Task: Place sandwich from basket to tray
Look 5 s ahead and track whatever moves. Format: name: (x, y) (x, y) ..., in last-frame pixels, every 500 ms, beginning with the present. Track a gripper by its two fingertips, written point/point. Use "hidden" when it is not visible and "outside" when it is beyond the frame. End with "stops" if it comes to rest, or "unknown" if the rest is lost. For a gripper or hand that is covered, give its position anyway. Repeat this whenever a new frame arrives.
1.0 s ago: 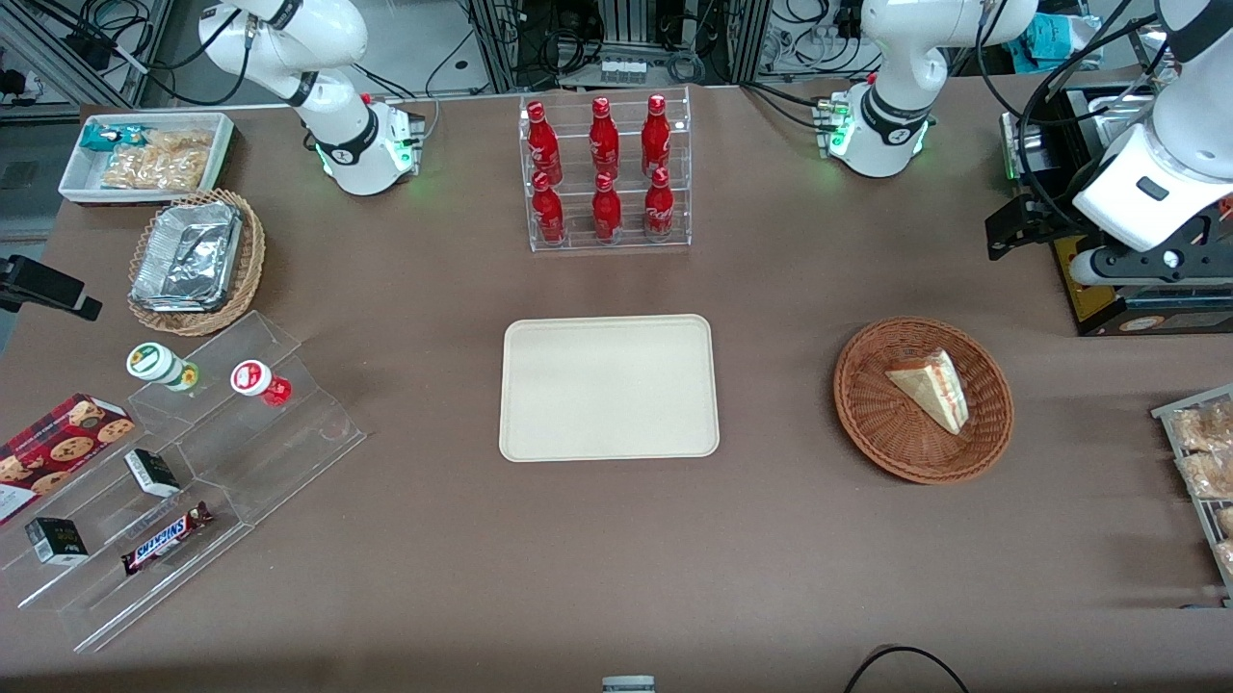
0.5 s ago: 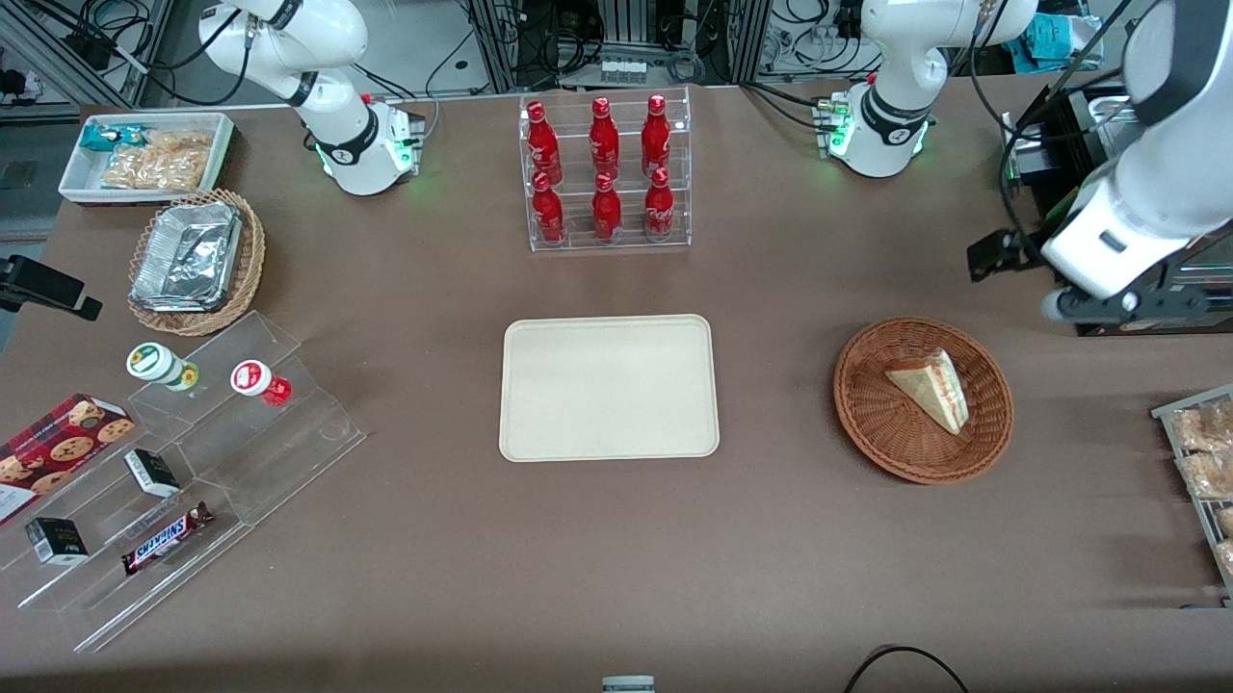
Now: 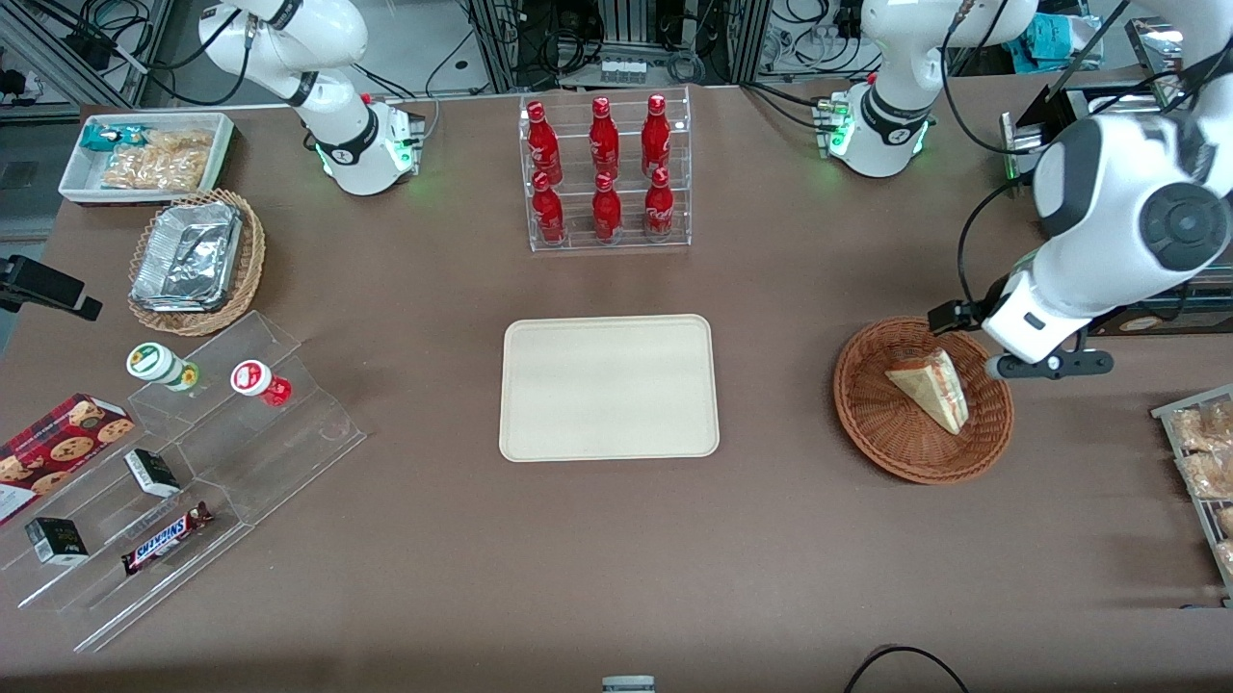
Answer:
wrapped triangular sandwich: (932, 389) (932, 389) (932, 389) (931, 390) (882, 394) (788, 400) (697, 401) (618, 389) (605, 385) stops
gripper: (937, 332)/(1000, 328) (934, 357)/(984, 337) (925, 387)/(957, 351) (918, 386)/(936, 361) (897, 363)/(905, 357) (788, 365)/(797, 362) (676, 369)/(684, 367) (617, 363)/(625, 362) (602, 363)/(610, 362) (590, 372)/(618, 367) (599, 359)/(653, 345)

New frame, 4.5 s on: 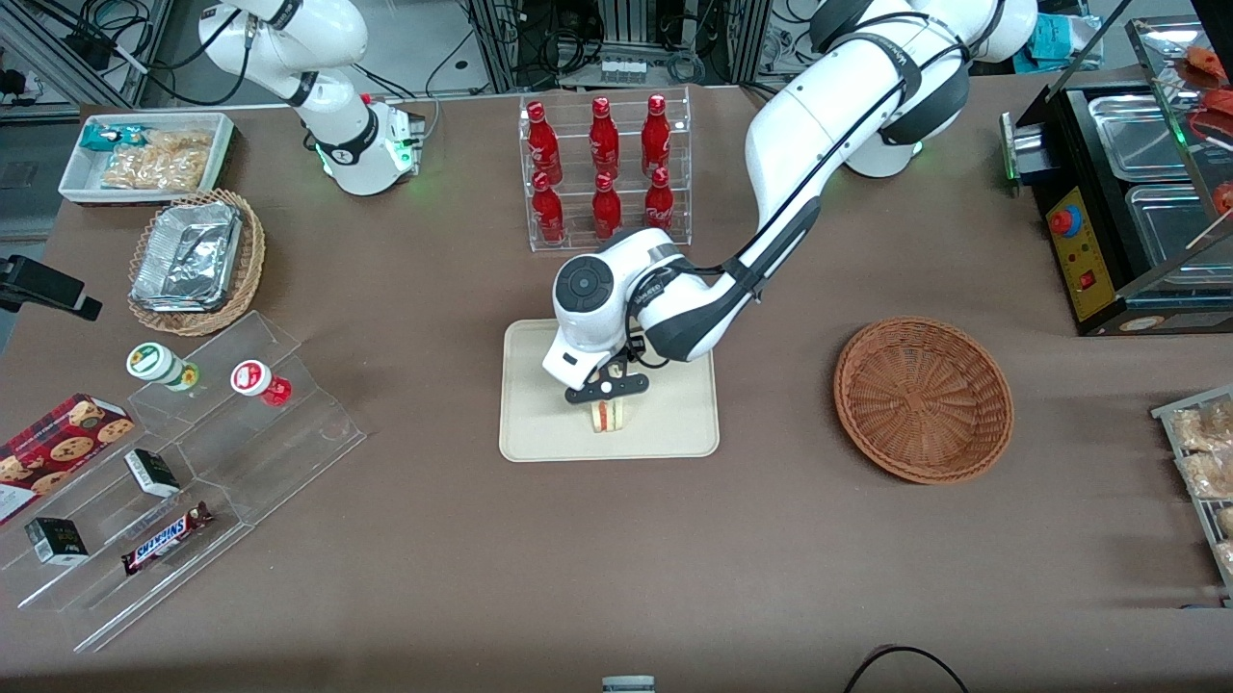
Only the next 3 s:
gripper: (593, 371)/(617, 366) (592, 361)/(646, 348) (680, 369)/(736, 354) (777, 339)/(841, 331) (882, 283)/(955, 283) (951, 260)/(1027, 257) unknown

